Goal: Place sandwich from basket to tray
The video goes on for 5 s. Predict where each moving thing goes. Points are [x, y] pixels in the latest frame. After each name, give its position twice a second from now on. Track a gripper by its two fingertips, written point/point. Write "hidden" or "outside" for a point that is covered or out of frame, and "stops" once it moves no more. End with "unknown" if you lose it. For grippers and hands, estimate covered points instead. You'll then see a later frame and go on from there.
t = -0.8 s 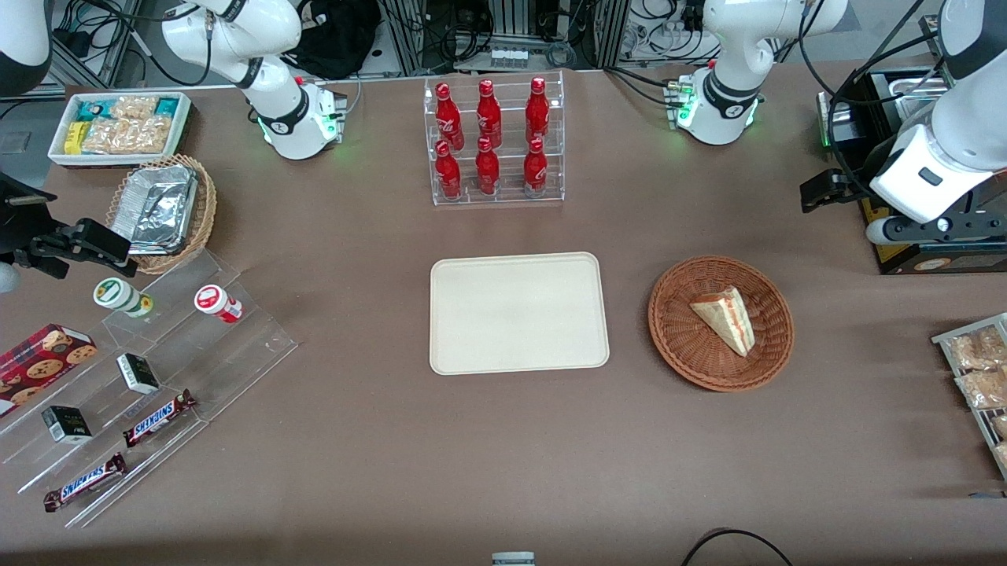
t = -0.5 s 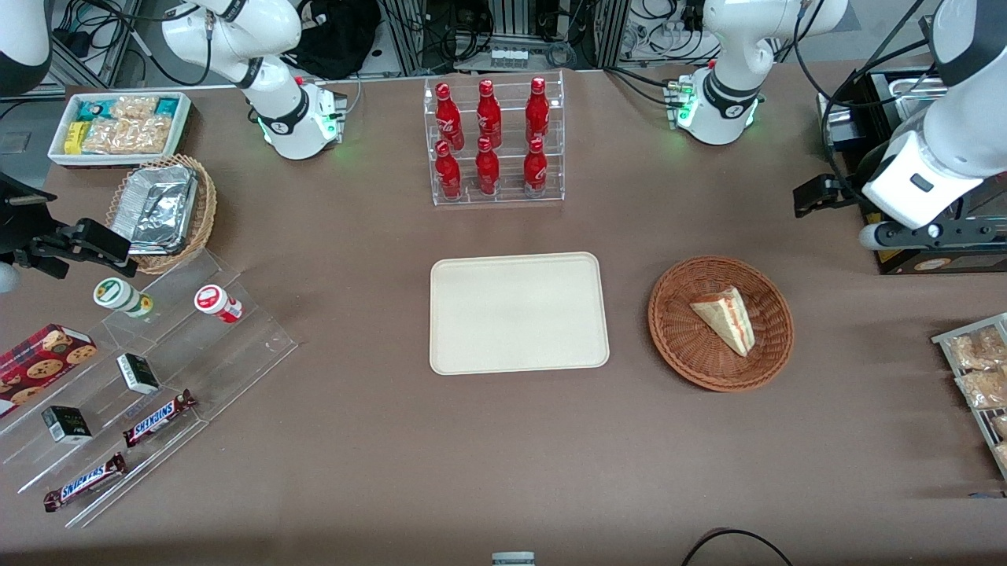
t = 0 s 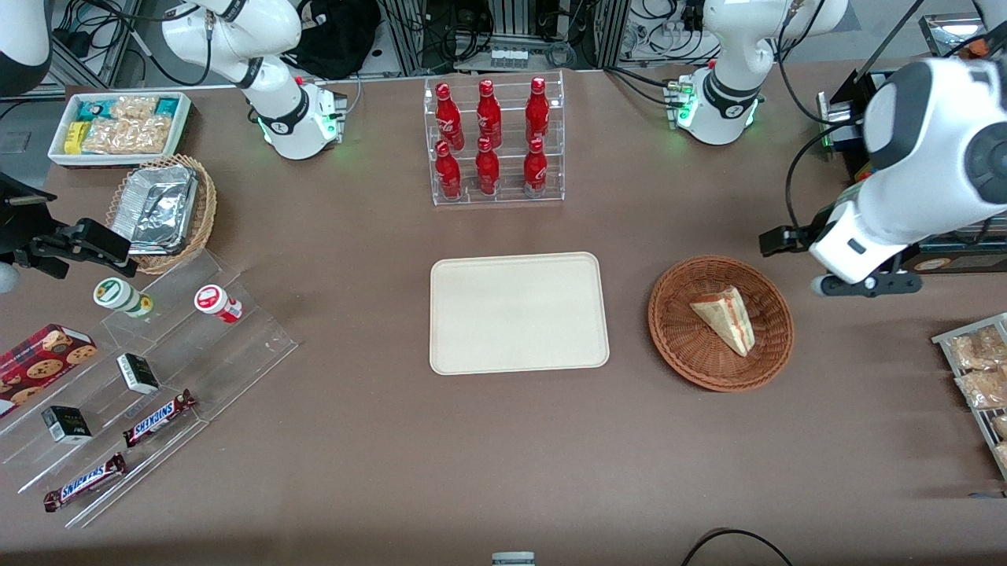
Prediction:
triangular sandwich: [725, 319] [725, 319] [725, 319] [725, 319] [725, 319] [724, 315] [676, 311] [601, 314] [543, 312] [518, 310] [516, 310]
gripper: [766, 252]/[820, 250] [736, 279]/[784, 277] [722, 301]/[761, 283] [712, 312]/[740, 284] [715, 310]/[731, 293] [724, 297]/[731, 291] [672, 282]/[679, 280] [593, 283]/[600, 282] [529, 281]/[535, 279] [514, 287]/[520, 286] [500, 293]/[523, 286]

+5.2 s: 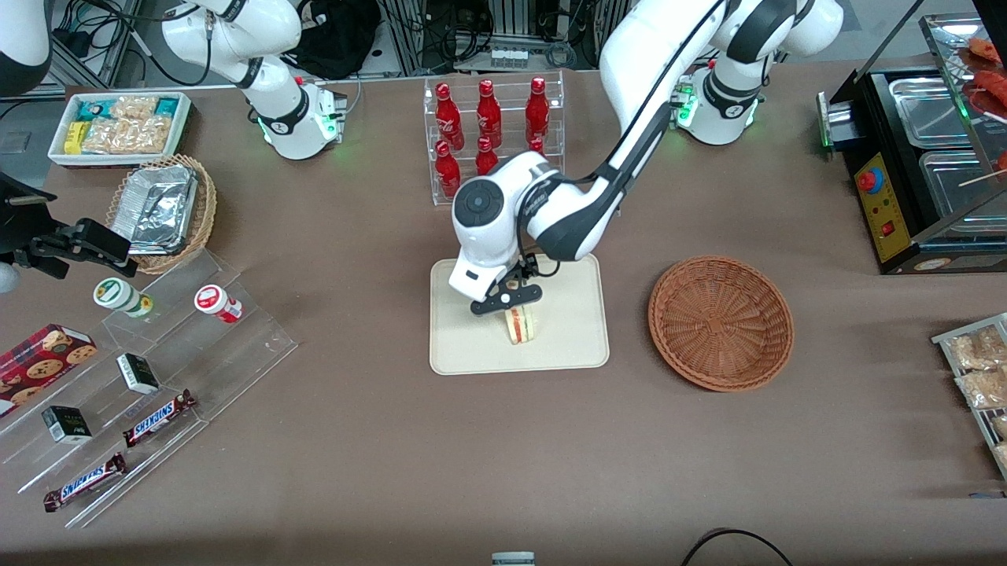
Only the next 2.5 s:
gripper: [485, 293]/[522, 283] [513, 284]/[557, 267] [591, 303]/[638, 285] [683, 286]/[734, 271] [753, 252]/[809, 243] [800, 233]/[860, 232]

